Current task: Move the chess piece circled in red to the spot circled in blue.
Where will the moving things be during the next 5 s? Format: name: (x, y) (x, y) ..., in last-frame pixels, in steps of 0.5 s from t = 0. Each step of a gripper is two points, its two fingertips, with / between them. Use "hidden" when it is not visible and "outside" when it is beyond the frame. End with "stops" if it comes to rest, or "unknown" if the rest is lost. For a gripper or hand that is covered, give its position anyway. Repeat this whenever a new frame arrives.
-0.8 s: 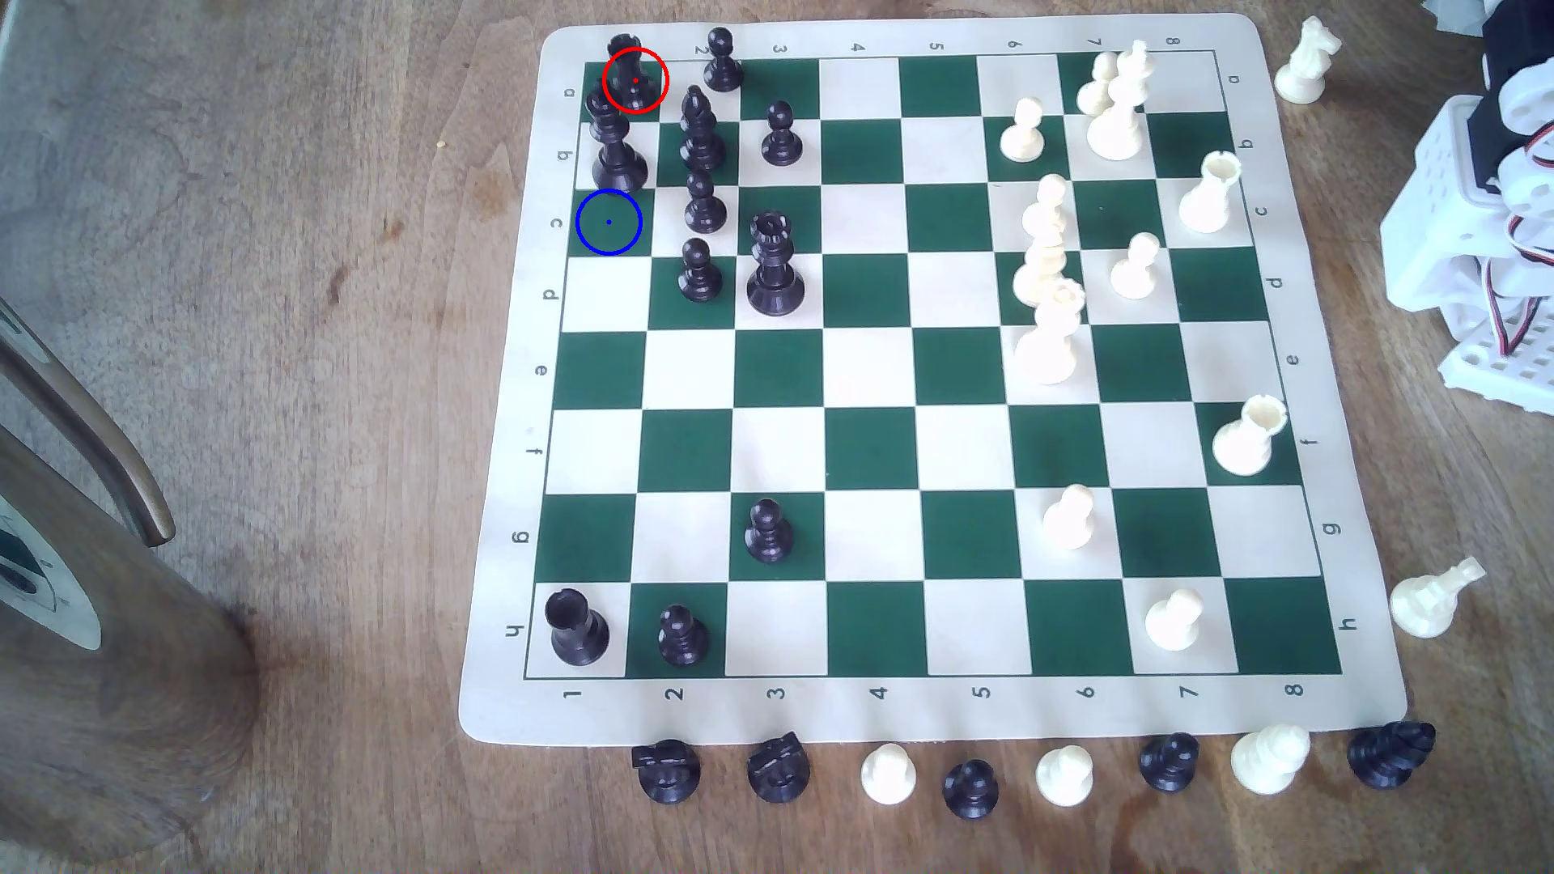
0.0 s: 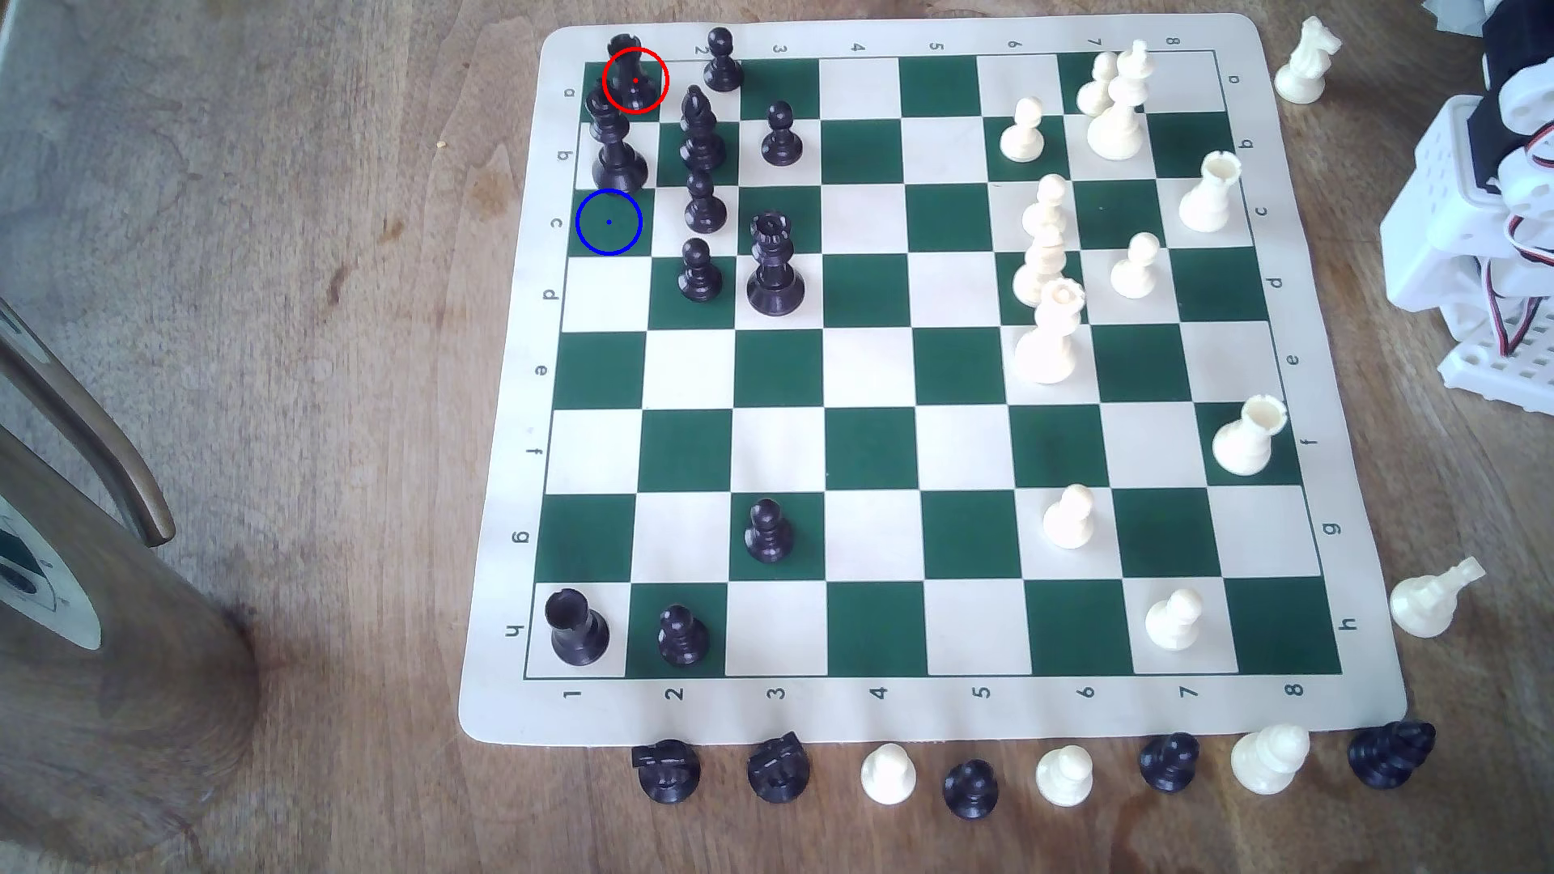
gripper: outside outside (977, 1)/outside outside outside (651, 17)/outside (616, 31)/(633, 7) (626, 21)/outside (611, 24)/outside (620, 54)/(637, 30) (624, 58)/(631, 48)

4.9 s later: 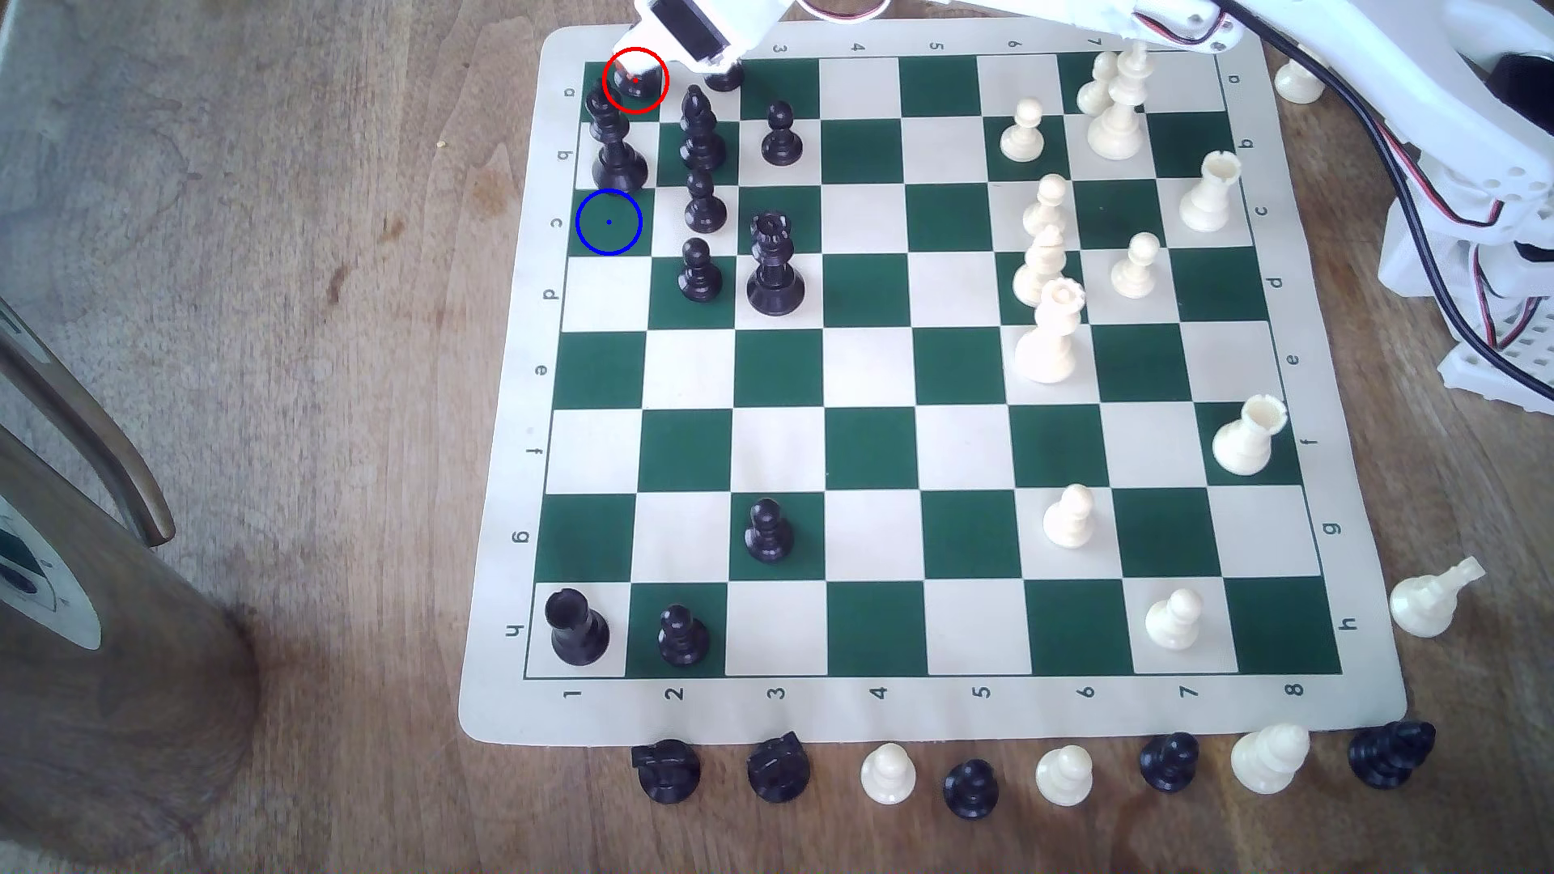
black rook chess piece: (631, 73) (591, 72) (550, 71) (524, 80) (556, 127) (588, 173) (607, 202) stops
gripper: (624, 58)/(631, 48) (606, 37)/(613, 28) outside (524, 92)/(529, 80) (577, 196)/(580, 184) (598, 186)/(602, 175) (597, 194)/(601, 182) (589, 193)/(596, 173) (583, 191)/(596, 156) (621, 209)/(632, 176) (601, 70)/(614, 35)

